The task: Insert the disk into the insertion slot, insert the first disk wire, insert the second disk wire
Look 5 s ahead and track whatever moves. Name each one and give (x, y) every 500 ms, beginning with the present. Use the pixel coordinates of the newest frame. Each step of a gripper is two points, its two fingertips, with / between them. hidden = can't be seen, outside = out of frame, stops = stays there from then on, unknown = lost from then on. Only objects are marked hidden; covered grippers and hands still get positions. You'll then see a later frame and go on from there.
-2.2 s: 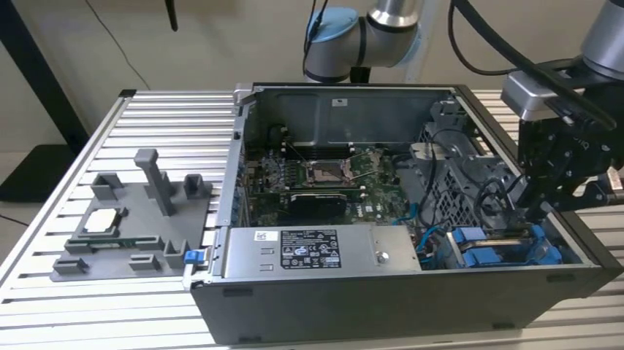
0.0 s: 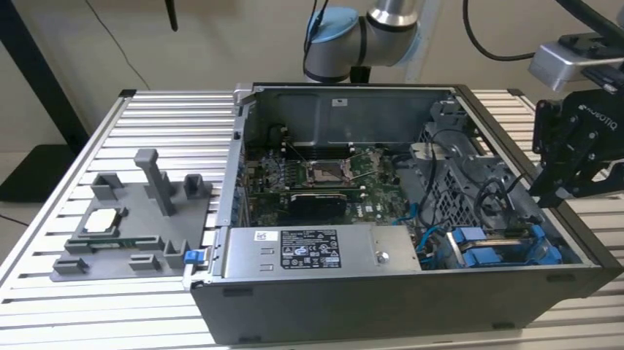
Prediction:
gripper: (528, 165)/(576, 221) (532, 165)/(582, 220) (538, 164)/(589, 219) (542, 164)/(593, 218) (537, 157)/(584, 212) (536, 150)/(579, 206) (535, 149)/(575, 205) (536, 159)/(558, 193) (541, 178)/(541, 178) (539, 179)/(539, 179) (529, 179)/(529, 179)

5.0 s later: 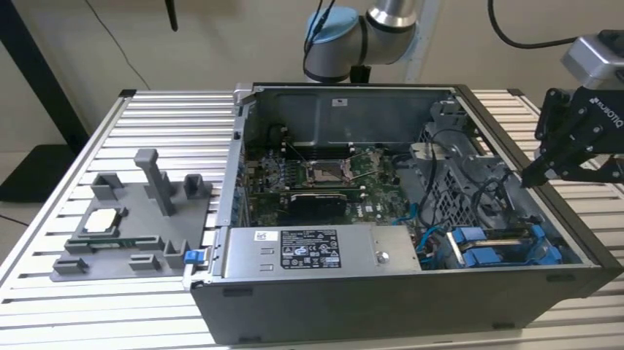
gripper: (529, 179)/(529, 179) (521, 178)/(521, 178) (517, 178)/(517, 178) (512, 184)/(512, 184) (504, 190)/(504, 190) (500, 198)/(500, 198) (500, 203)/(500, 203) (500, 203)/(500, 203) (501, 208)/(501, 208) (501, 213)/(501, 213) (502, 215)/(502, 215)

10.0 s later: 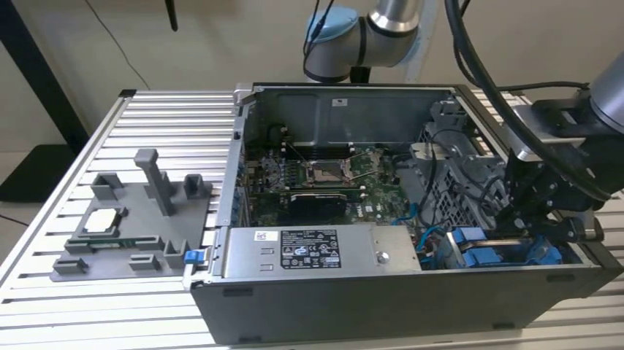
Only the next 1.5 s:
gripper: (505, 224)/(505, 224) (495, 191)/(526, 254) (500, 182)/(533, 246) (508, 171)/(543, 235)

